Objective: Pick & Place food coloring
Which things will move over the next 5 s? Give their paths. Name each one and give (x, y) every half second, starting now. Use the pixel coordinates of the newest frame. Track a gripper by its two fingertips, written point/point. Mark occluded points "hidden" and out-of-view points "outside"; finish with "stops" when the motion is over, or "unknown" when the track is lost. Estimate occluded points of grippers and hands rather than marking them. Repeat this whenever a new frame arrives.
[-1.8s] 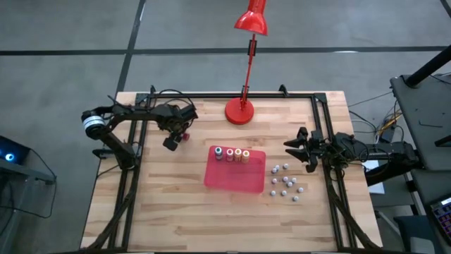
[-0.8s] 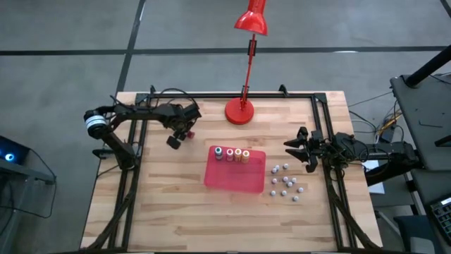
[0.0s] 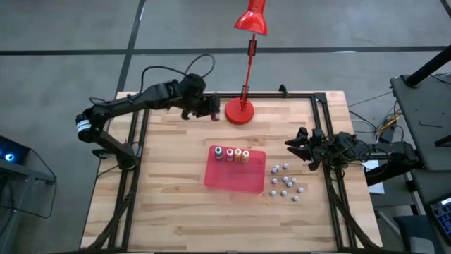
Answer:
red food coloring bottle: (215, 114) (222, 123) (226, 131) (226, 135) (228, 138) (228, 143) (227, 150) stops
robot's left gripper: (215, 113)/(219, 111) (226, 126)/(228, 126) (226, 135)/(228, 136) (226, 137)/(227, 140) (226, 142)/(226, 146) (226, 150)/(225, 155) stops
robot's right gripper: (287, 148)/(285, 143) (294, 139)/(291, 134) (288, 140)/(286, 134) (273, 149)/(270, 135) (263, 144)/(260, 127) (251, 146)/(247, 131) (240, 153)/(236, 138) (236, 153)/(233, 139) (235, 155)/(232, 142) (234, 152)/(233, 143) (233, 150)/(233, 145)

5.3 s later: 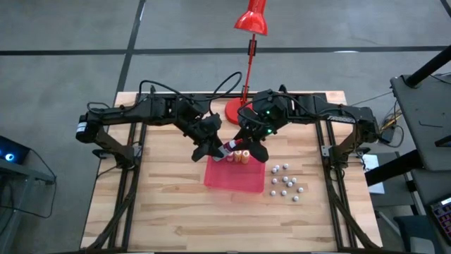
red food coloring bottle: (226, 150) (232, 156) (246, 156) (258, 156) (262, 155) (261, 154) (259, 153) (259, 152) hidden hidden hidden
robot's left gripper: (225, 150)/(224, 154) (226, 144)/(225, 153) (225, 144)/(224, 154) (226, 141)/(226, 150) (226, 139)/(227, 148) (225, 136)/(225, 146) (222, 137)/(222, 137) (215, 140)/(215, 140) (207, 140)/(207, 140) stops
robot's right gripper: (234, 150)/(233, 146) (239, 154)/(238, 150) (254, 158)/(254, 153) (263, 156)/(263, 151) (266, 156)/(267, 152) (266, 154)/(267, 149) (264, 153)/(265, 148) (263, 152)/(264, 147) (260, 154)/(260, 150) stops

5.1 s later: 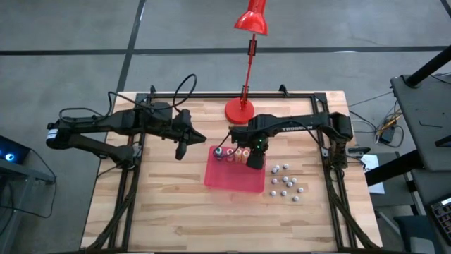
robot's right gripper: (257, 156)/(259, 152) (259, 159)/(260, 155) (257, 159)/(258, 155) (256, 159)/(257, 154) (256, 160)/(258, 152) (257, 160)/(260, 150) (255, 162)/(256, 155) (258, 157)/(258, 157) (257, 166)/(257, 166) (259, 165)/(259, 165) (269, 163)/(269, 163)

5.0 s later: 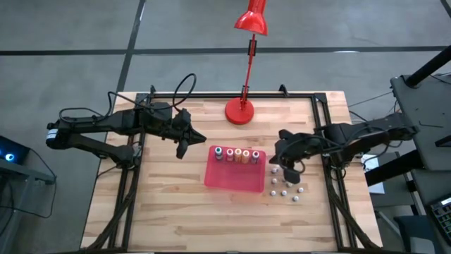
robot's left gripper: (206, 139)/(206, 139) (206, 139)/(206, 139) (205, 136)/(205, 136) (196, 141)/(196, 141) (193, 144)/(193, 144) (196, 146)/(196, 146) (196, 149)/(196, 149) stops
robot's right gripper: (269, 163)/(269, 163) (272, 163)/(272, 163) (267, 162)/(267, 162) (267, 162)/(267, 162) (265, 162)/(265, 162) (265, 160)/(265, 160) (265, 161)/(265, 161) (265, 161)/(265, 161) (267, 169)/(267, 169) (267, 172)/(267, 172) (278, 173)/(278, 173)

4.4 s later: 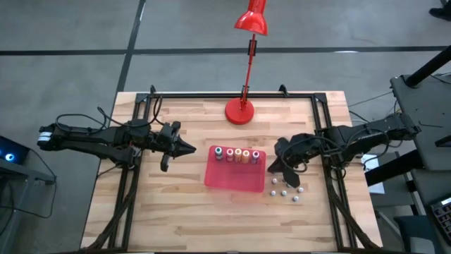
robot's right gripper: (268, 171)/(268, 171) (275, 173)/(275, 173) (282, 174)/(282, 174) (285, 172)/(285, 167) (290, 173)/(290, 164) (288, 169)/(287, 161) (287, 169)/(286, 160) (283, 171)/(283, 163) stops

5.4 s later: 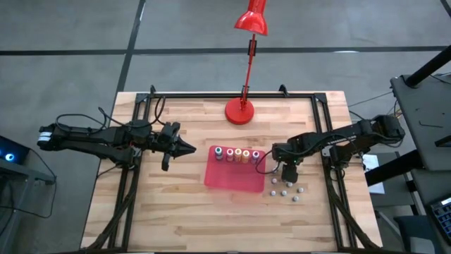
robot's right gripper: (285, 169)/(285, 164) (285, 169)/(286, 166) (286, 169)/(286, 167) (281, 169)/(281, 167) (275, 167)/(275, 164) (255, 170)/(254, 168) (237, 174)/(237, 171) (236, 177)/(236, 174) (235, 175)/(235, 172) (239, 173)/(238, 171) (240, 172)/(237, 171)

